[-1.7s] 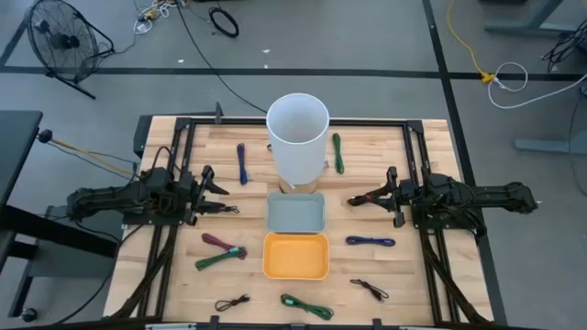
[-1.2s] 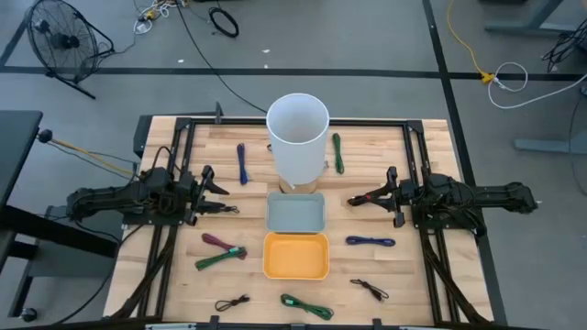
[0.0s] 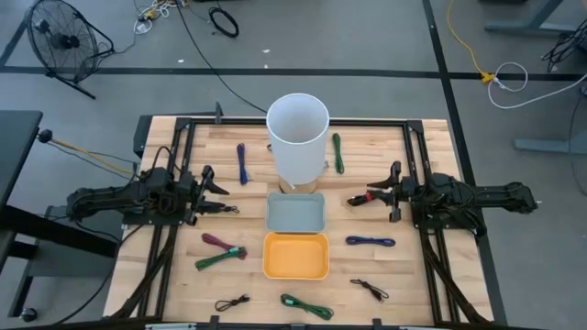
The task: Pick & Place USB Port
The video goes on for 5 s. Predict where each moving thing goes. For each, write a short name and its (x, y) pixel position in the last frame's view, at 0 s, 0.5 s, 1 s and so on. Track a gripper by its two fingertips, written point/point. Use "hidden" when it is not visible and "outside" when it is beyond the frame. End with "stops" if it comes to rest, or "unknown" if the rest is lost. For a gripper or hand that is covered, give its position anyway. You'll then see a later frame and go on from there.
black cable with red strap: (365, 198) (365, 198) (365, 198) (365, 198) (365, 198) (365, 198) (365, 198) (365, 198) (366, 197) (355, 192) (339, 204)
robot's left gripper: (228, 194)/(225, 205) (229, 188)/(226, 199) (229, 181)/(228, 191) stops
robot's right gripper: (366, 190)/(366, 185) (370, 178)/(371, 174) (379, 155)/(381, 151) (365, 161)/(369, 156) (357, 180)/(363, 166) (359, 194)/(365, 180) (361, 200)/(367, 186) (358, 204)/(363, 190) (360, 203)/(363, 196) (353, 194)/(354, 192) (332, 207)/(333, 205)

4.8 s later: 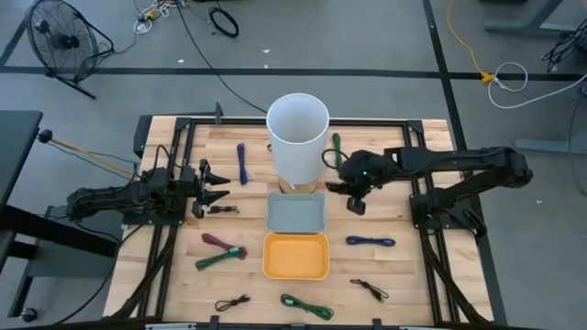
black cable with red strap: (345, 189) (327, 217) (303, 217) (299, 214) (296, 213) (294, 220) stops
robot's right gripper: (338, 193)/(339, 191) (316, 225)/(316, 223) (290, 219)/(291, 216) (289, 212)/(289, 209) (290, 214)/(292, 204) (291, 210)/(296, 194) (331, 215)/(335, 201) (358, 184)/(365, 174) (368, 166)/(376, 160) (339, 148)/(347, 145) (336, 150)/(344, 146)

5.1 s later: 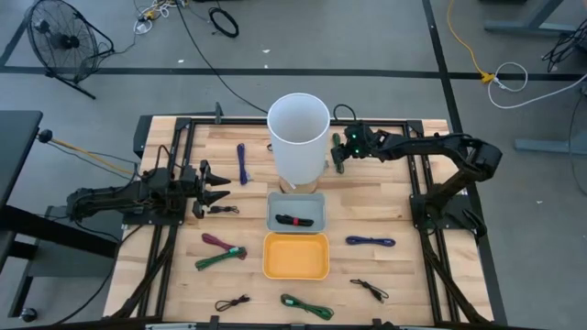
green bundled cable: (338, 154) (338, 154) (340, 152) (349, 144) (357, 135) (357, 158) (347, 204) (321, 251) (295, 266) (292, 254) (293, 259)
robot's right gripper: (336, 149)/(345, 146) (332, 150)/(341, 147) (330, 157)/(339, 153) (338, 154)/(339, 154) (351, 138)/(352, 138) (361, 155)/(361, 155) (347, 211)/(347, 210) (321, 259)/(321, 259) (297, 264)/(297, 264) (296, 253)/(296, 253) (296, 258)/(297, 252)

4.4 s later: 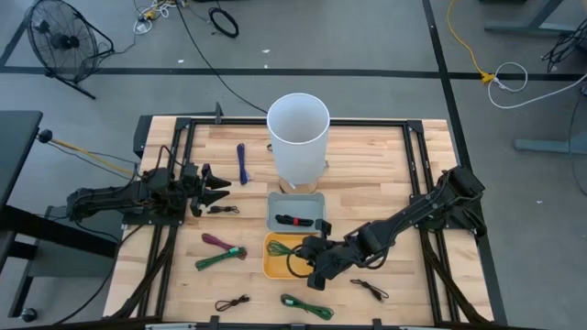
green bundled cable: (292, 253) (293, 258) (294, 263) stops
blue bundled cable: hidden hidden hidden hidden (371, 241) (371, 241) (371, 241) (371, 241) hidden (362, 242) (347, 245)
robot's right gripper: (296, 254)/(296, 253) (296, 256)/(297, 253) (302, 259)/(303, 248) (348, 247)/(351, 239) (368, 245)/(372, 234) (370, 246)/(376, 232) (367, 245)/(374, 232) (370, 242)/(370, 241) (372, 239)/(372, 239) (365, 245)/(365, 245) (340, 252)/(340, 252)

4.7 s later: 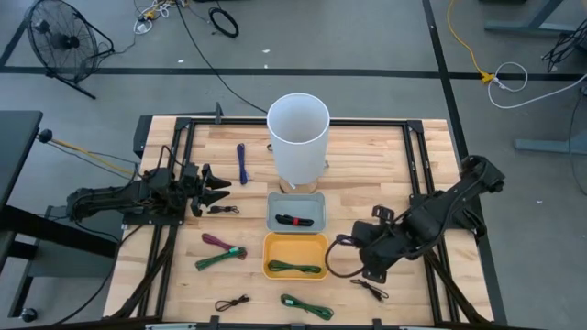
blue bundled cable: (362, 242) (338, 247) (313, 251) (298, 254) stops
robot's right gripper: (361, 247)/(361, 247) (327, 250)/(327, 250) (301, 251)/(301, 251) (295, 254)/(295, 254) (294, 255)/(294, 253) (295, 259)/(294, 250) (327, 274)/(327, 266) (369, 279)/(370, 271) (378, 284)/(379, 278) (382, 288)/(382, 286) (372, 290)/(373, 287)

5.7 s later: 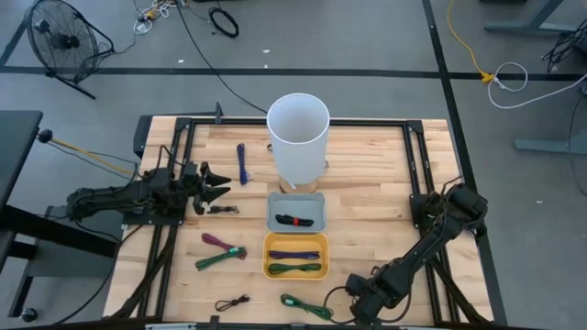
robot's right gripper: (363, 310)/(367, 299) (362, 305)/(365, 294) (364, 293)/(368, 283) (364, 286)/(369, 276) (366, 285)/(371, 275) (371, 281)/(371, 280) (368, 257)/(368, 256) (326, 203)/(326, 202) (292, 183)/(292, 183) (288, 195)/(289, 194) (289, 197)/(290, 193)

